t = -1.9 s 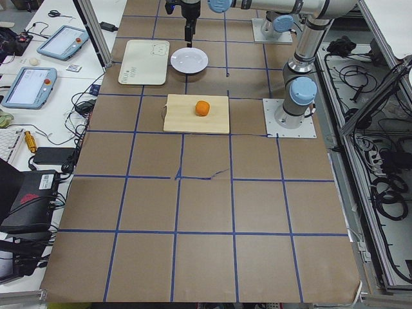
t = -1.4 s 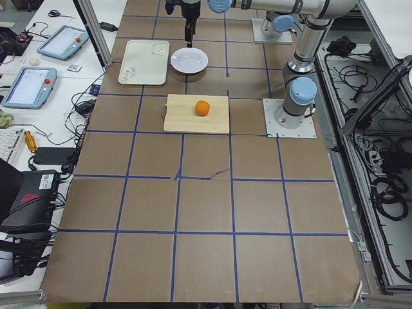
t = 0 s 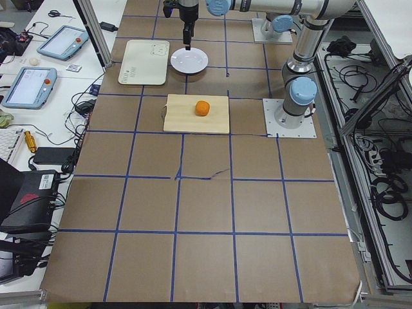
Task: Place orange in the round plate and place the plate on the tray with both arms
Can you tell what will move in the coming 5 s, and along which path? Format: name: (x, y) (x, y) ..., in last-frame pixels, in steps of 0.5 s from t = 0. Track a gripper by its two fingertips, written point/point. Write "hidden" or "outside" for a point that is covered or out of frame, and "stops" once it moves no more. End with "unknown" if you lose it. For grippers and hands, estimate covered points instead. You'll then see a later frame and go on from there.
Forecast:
orange: (202, 108) (202, 108) (202, 108) (202, 108) (203, 107) (200, 94) (195, 76) (190, 57) stops
robot's left gripper: (188, 50)/(191, 38) (191, 68)/(193, 56) (200, 98)/(203, 85) (201, 111)/(204, 98) (203, 113)/(206, 101) (197, 109)/(199, 99) (192, 87)/(191, 77) (192, 62)/(190, 52) (196, 63)/(193, 53) (191, 58)/(188, 45) (191, 51)/(190, 38)

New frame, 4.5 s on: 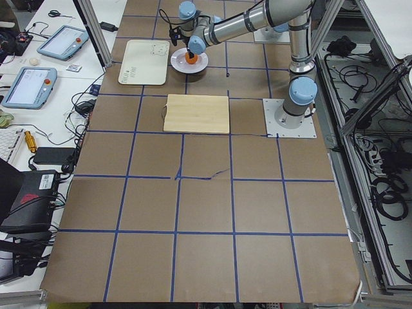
robot's left gripper: (191, 58)/(188, 45) (191, 51)/(190, 38) (194, 45)/(195, 32) (190, 48)/(192, 35) stops
robot's right gripper: outside outside (188, 23)/(189, 23) (190, 40)/(192, 40) (192, 48)/(194, 48) (193, 51)/(195, 50) (193, 51)/(195, 51) (193, 52)/(196, 52) (193, 53)/(196, 53) stops

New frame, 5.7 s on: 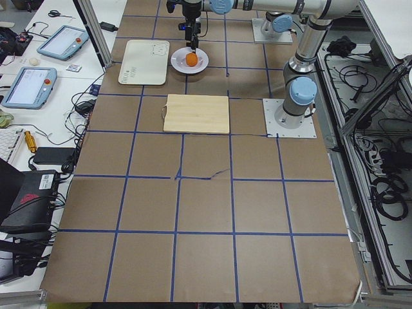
orange: (192, 59) (192, 60) (179, 57) (165, 53) (153, 50) (151, 54) (150, 58) stops
white round plate: (190, 61) (190, 61) (176, 56) (162, 52) (149, 49) (148, 53) (147, 57) stops
robot's right gripper: (195, 56)/(195, 56) (195, 56)/(195, 56) (191, 54)/(192, 54) (177, 45)/(178, 46) (156, 46)/(156, 46) (155, 51)/(156, 51) (153, 49)/(157, 49) (151, 33)/(155, 29) (172, 1)/outside outside outside

